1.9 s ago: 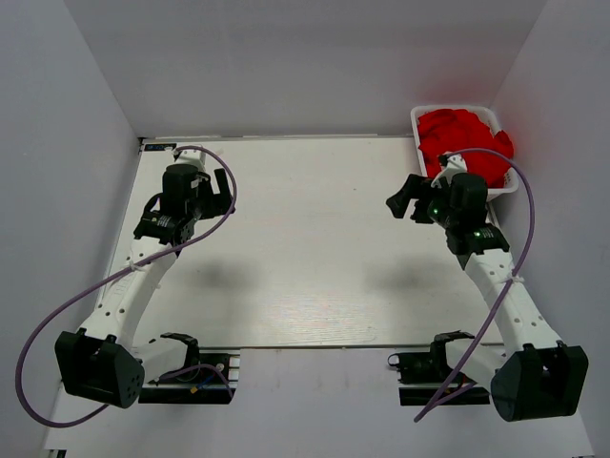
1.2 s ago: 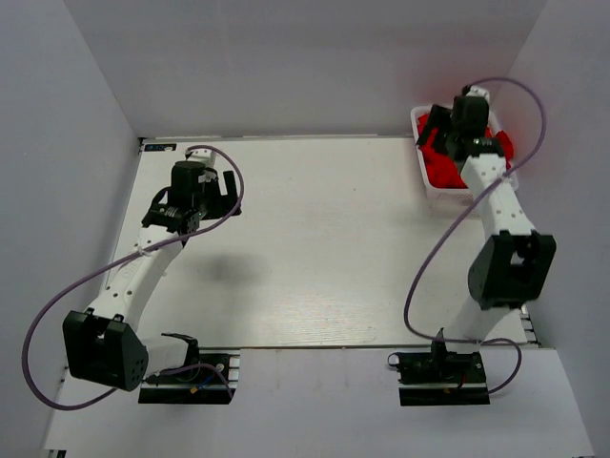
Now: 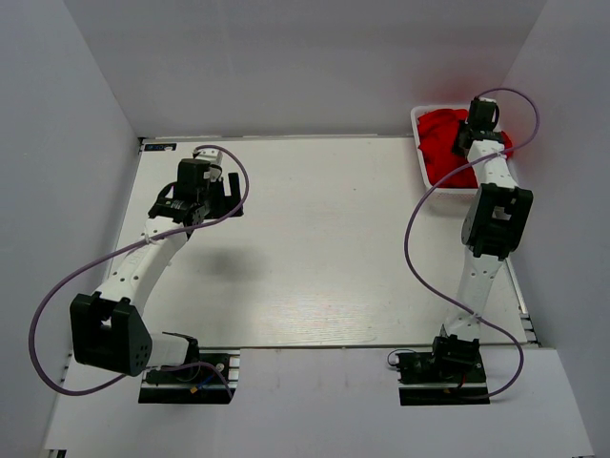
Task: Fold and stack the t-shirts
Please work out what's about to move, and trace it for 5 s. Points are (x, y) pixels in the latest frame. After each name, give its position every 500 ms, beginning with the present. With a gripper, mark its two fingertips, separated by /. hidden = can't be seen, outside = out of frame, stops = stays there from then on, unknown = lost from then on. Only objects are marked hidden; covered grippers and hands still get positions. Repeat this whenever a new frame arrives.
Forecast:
red t-shirt: (463, 146) (462, 143) (473, 127) (438, 118) (383, 121) (338, 214) (335, 227) stops
robot's left gripper: (211, 207)/(241, 206) (212, 207)/(243, 206) (214, 206)/(244, 204) (214, 206)/(244, 205) (213, 202)/(243, 201) (212, 202)/(242, 201) (223, 199)/(252, 198) (259, 215)/(287, 217) (293, 250)/(322, 258) (300, 266)/(328, 273) (300, 266)/(326, 273)
robot's right gripper: (461, 151)/(461, 151) (486, 115)/(486, 115) (520, 43)/(520, 43) outside outside (353, 175)/(353, 175) (352, 188)/(376, 188) (381, 184)/(410, 188) (394, 226)/(423, 233) (399, 225)/(429, 234) (402, 224)/(431, 234)

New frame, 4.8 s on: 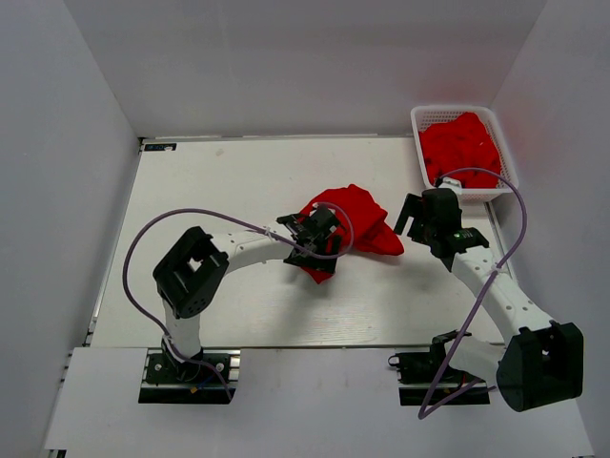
red t-shirt: (339, 227) (340, 226) (340, 225) (339, 224) (339, 224) (342, 221) (343, 204) (335, 162) (342, 175) (311, 131) (312, 147)
robot's left gripper: (301, 264)/(329, 271) (306, 265)/(323, 269) (312, 266)/(312, 266) (297, 261)/(297, 261) (292, 262)/(292, 262) (283, 256)/(283, 256) (247, 173)/(247, 173) (171, 101)/(171, 101) (182, 71)/(182, 71) (200, 55)/(200, 55) (195, 156)/(197, 156)
robot's right gripper: (400, 224)/(430, 233) (405, 225)/(434, 235) (405, 226)/(435, 235) (387, 238)/(416, 242) (379, 247)/(406, 252) (398, 240)/(398, 240) (445, 169)/(445, 169) (521, 101)/(521, 101) (536, 58)/(536, 58) (432, 55)/(432, 55) (432, 131)/(434, 132)

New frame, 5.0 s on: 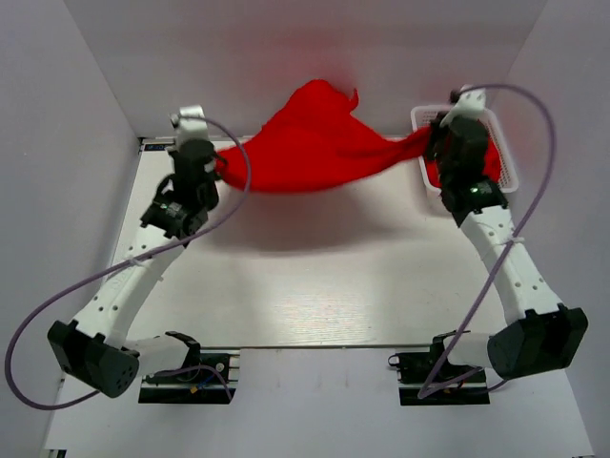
red t-shirt: (313, 146) (288, 202) (288, 203) (288, 203) (289, 221) (285, 240) (284, 245) (284, 246) (280, 257) (283, 270) (283, 270)
robot's left gripper: (195, 157)/(198, 156) (198, 264)/(231, 255) (210, 209)/(240, 200) (219, 209)/(246, 203) (225, 252)/(250, 245) (255, 293)/(285, 289) (256, 194)/(286, 193) (233, 205)/(260, 202) (225, 241)/(252, 235) (227, 280)/(256, 271) (236, 192)/(264, 183)
robot's right gripper: (432, 132)/(434, 132) (400, 218)/(431, 222) (365, 220)/(392, 221) (360, 238)/(386, 241) (365, 230)/(392, 233) (369, 226)/(396, 228) (368, 209)/(396, 212) (359, 215)/(386, 216) (358, 231)/(385, 231) (353, 237)/(380, 235) (358, 195)/(386, 198)

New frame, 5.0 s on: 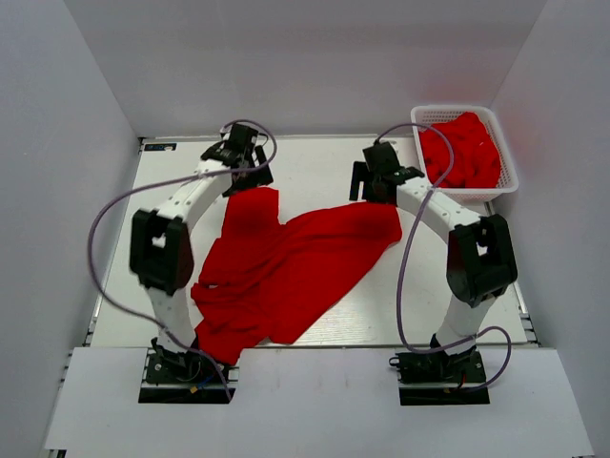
red t-shirt: (283, 270) (283, 270) (283, 270) (283, 269) (283, 269) (283, 269) (283, 269) (283, 269) (282, 248) (284, 192) (292, 146)
robot's left gripper: (235, 193)/(263, 184) (218, 188)/(243, 179) (224, 196)/(246, 191) (232, 191)/(240, 190) (239, 189)/(239, 189) (239, 189)/(239, 189) (239, 190)/(239, 190) (239, 190)/(239, 190) (229, 157)/(229, 157) (177, 85)/(177, 85) (105, 30)/(105, 30)
robot's right gripper: (357, 197)/(385, 200) (370, 193)/(397, 197) (374, 193)/(401, 198) (375, 193)/(402, 198) (373, 197)/(399, 203) (374, 193)/(399, 202) (380, 197)/(399, 203) (391, 201)/(391, 201) (393, 161)/(393, 161) (426, 107)/(426, 107) (510, 58)/(510, 58)

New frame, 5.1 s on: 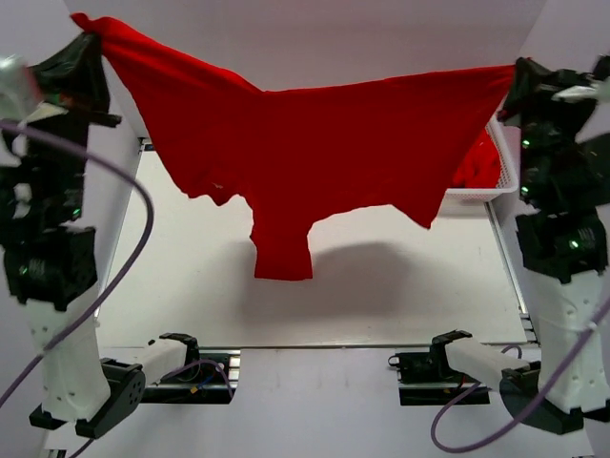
red t-shirt: (293, 140) (300, 188) (303, 226) (297, 249) (298, 240) (300, 241) (303, 243) (305, 252) (305, 255) stops
robot's left gripper: (88, 27)/(88, 27) outside (178, 38)/(178, 38) (222, 146)/(222, 146) (234, 129)/(234, 129) (228, 158)/(228, 158) (229, 188)/(229, 188) (231, 213)/(231, 213) (233, 223)/(233, 223) (231, 237)/(231, 237) (232, 254)/(232, 254)
robot's right gripper: (526, 56)/(526, 56) outside (454, 108)/(454, 108) (376, 159)/(376, 159) (374, 147)/(374, 147) (374, 139)/(374, 139) (377, 138)/(377, 138) (386, 151)/(386, 151) (391, 160)/(391, 160) (395, 173)/(395, 173) (394, 192)/(394, 192)

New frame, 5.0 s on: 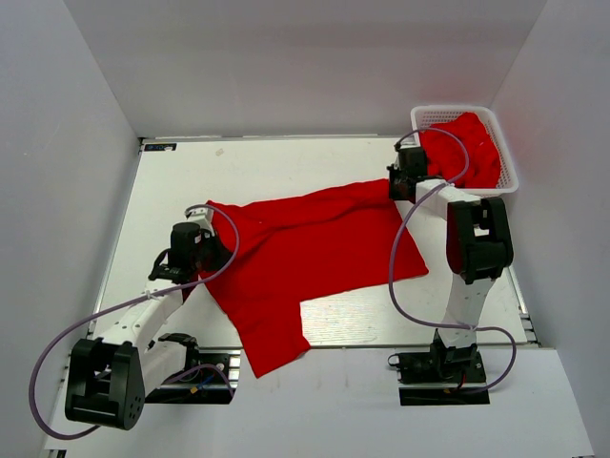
red t-shirt: (306, 259) (306, 259) (306, 259) (306, 259) (307, 258) (300, 250) (295, 244) stops
robot's left gripper: (232, 254)/(232, 254) (218, 263)/(241, 256) (217, 226)/(243, 217) (224, 227)/(249, 218) (211, 229)/(236, 219) (206, 206)/(231, 195) (200, 183)/(226, 175) (224, 190)/(249, 186) (231, 211)/(250, 208) (241, 209)/(241, 209) (243, 218)/(243, 218)
robot's right gripper: (394, 194)/(395, 194) (385, 191)/(409, 191) (359, 189)/(384, 186) (335, 202)/(356, 197) (341, 210)/(364, 209) (348, 208)/(371, 206) (353, 196)/(377, 192) (357, 190)/(382, 185) (359, 193)/(384, 189) stops

